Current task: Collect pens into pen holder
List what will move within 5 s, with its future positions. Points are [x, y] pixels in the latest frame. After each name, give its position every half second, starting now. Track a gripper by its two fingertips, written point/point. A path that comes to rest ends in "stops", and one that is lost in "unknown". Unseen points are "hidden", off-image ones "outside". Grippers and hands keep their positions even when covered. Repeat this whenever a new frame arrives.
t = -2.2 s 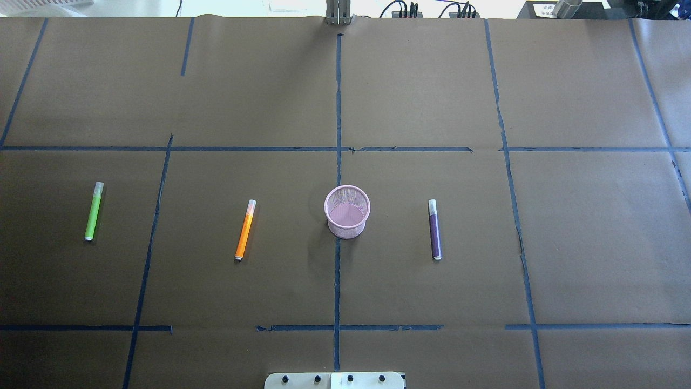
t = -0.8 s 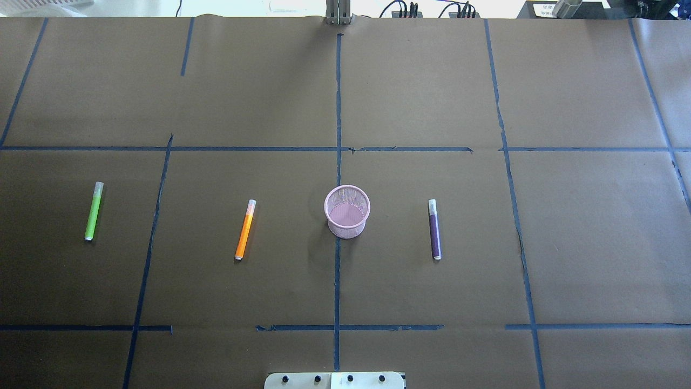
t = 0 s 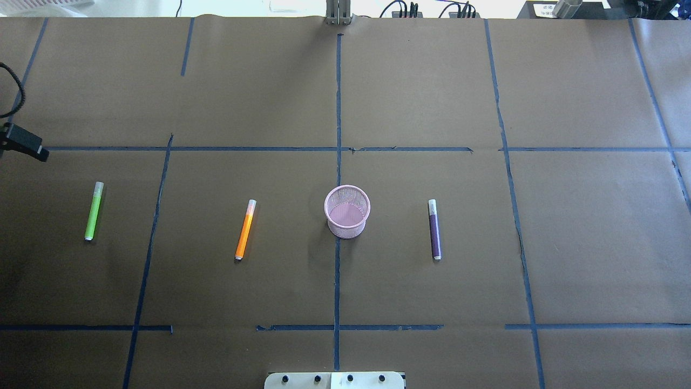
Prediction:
green pen: [94, 211] [94, 211] [94, 211] [94, 211] [94, 211] [94, 211] [94, 211] [94, 211] [95, 211] [101, 210] [120, 199]
robot's left gripper: [10, 157]/[52, 160] [50, 177]/[91, 177] [73, 189]/[112, 191] [75, 193]/[110, 194] [72, 196]/[106, 197] [76, 197]/[105, 198] [79, 198]/[108, 199] [80, 199]/[108, 200] [85, 204]/[110, 205] [99, 203]/[106, 204] [113, 187]/[120, 188]

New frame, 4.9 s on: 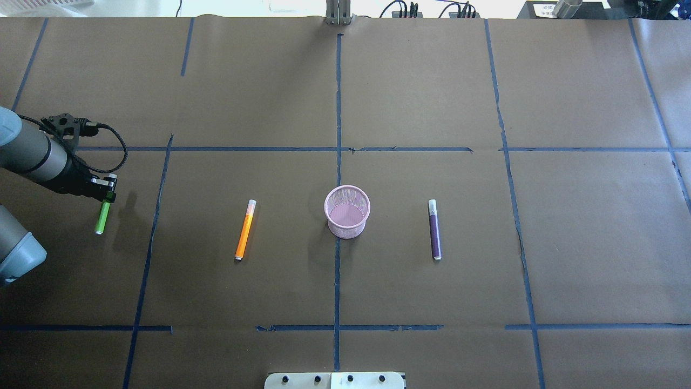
green pen: [106, 204] [163, 182] [219, 159] [276, 137] [313, 163] [349, 191] hidden [344, 205] stops
robot's left gripper: [107, 194]/[115, 195] [149, 147]/[156, 149] [222, 122]/[230, 122] [295, 137]/[303, 136] [330, 161]/[339, 160] [341, 181]/[349, 180] [328, 193]/[369, 189] [298, 193]/[345, 189] [227, 181]/[274, 184] [196, 181]/[243, 188] [194, 181]/[241, 188]

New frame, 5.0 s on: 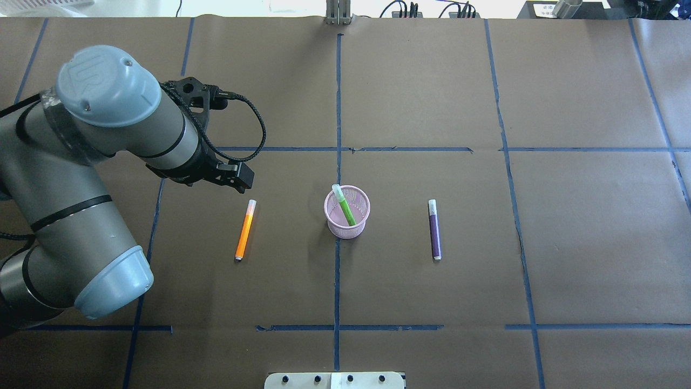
yellow pen: hidden hidden hidden hidden hidden hidden [689, 190] [665, 143] [557, 116] [469, 116] [399, 134]
robot's right gripper: outside outside outside outside outside outside [677, 169]/[683, 166] [644, 123]/[651, 121] [547, 95]/[553, 91] [442, 108]/[449, 105] [372, 138]/[380, 135]

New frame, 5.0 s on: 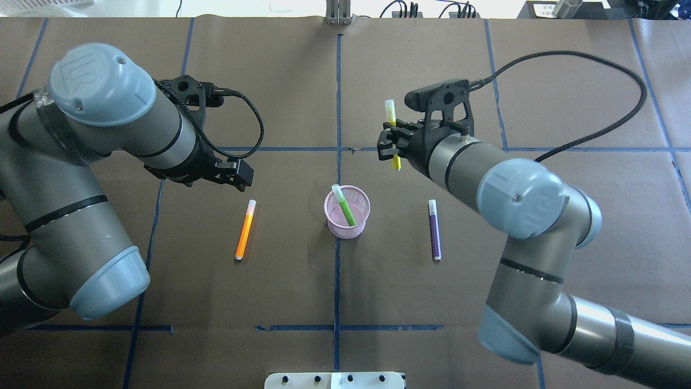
yellow pen: [393, 135] [355, 180] [350, 194] [345, 206] stops
robot's left gripper: [194, 181]/[242, 186] [193, 180]/[241, 185] [192, 179]/[240, 183] [192, 179]/[240, 183] [196, 181]/[243, 185] [211, 185]/[254, 188] [227, 196]/[260, 200] [235, 206]/[263, 209] [239, 214]/[263, 217] [244, 217]/[256, 218] [243, 217]/[255, 219]
robot's right gripper: [369, 141]/[377, 138] [350, 176]/[358, 174] [344, 186]/[357, 182] [333, 180]/[372, 172] [371, 145]/[414, 142] [425, 122]/[469, 121] [465, 127]/[509, 123] stops

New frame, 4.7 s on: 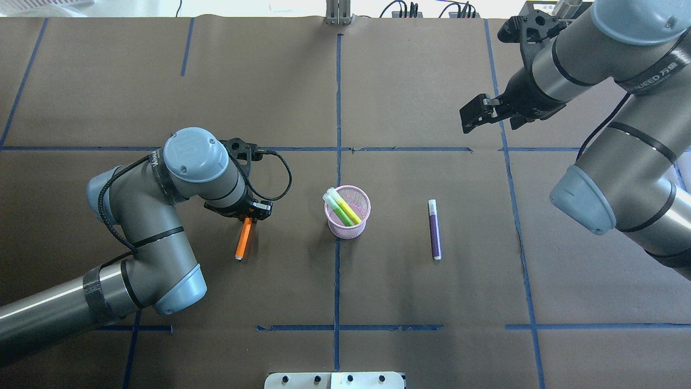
orange pen: [245, 230] [245, 230] [250, 226] [277, 187] [307, 180] [337, 180] [354, 191] [355, 194] stops
robot's left gripper: [243, 217]/[255, 219] [244, 217]/[253, 218] [250, 212]/[258, 213] [275, 173]/[283, 175] [308, 150]/[316, 152] [337, 165]/[345, 166] [351, 170]/[359, 172] [351, 171]/[359, 172] [343, 169]/[370, 174] [331, 169]/[375, 178] [281, 165]/[326, 172]

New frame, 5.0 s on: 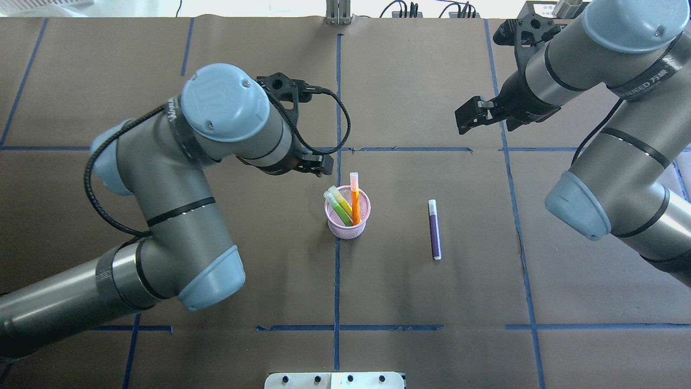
purple pen: [434, 229] [434, 229] [434, 229] [434, 229] [434, 229] [434, 229] [434, 229] [432, 231] [425, 209] [414, 181] [382, 177]
robot's left gripper: [275, 165]/[320, 171] [211, 152]/[256, 156] [197, 150]/[242, 154] [198, 148]/[244, 152] [196, 148]/[242, 152] [195, 149]/[241, 153] [195, 149]/[241, 153] [195, 150]/[241, 154] [196, 152]/[243, 156] [200, 160]/[245, 164] [201, 166]/[245, 170]
robot's right gripper: [461, 131]/[505, 127] [454, 154]/[498, 157] [431, 205]/[474, 206] [424, 225]/[463, 225] [428, 213]/[457, 212] [423, 214]/[446, 213] [424, 221]/[441, 220] [427, 223]/[435, 223] [417, 206]/[425, 206] [409, 164]/[417, 163] [377, 168]/[386, 169]

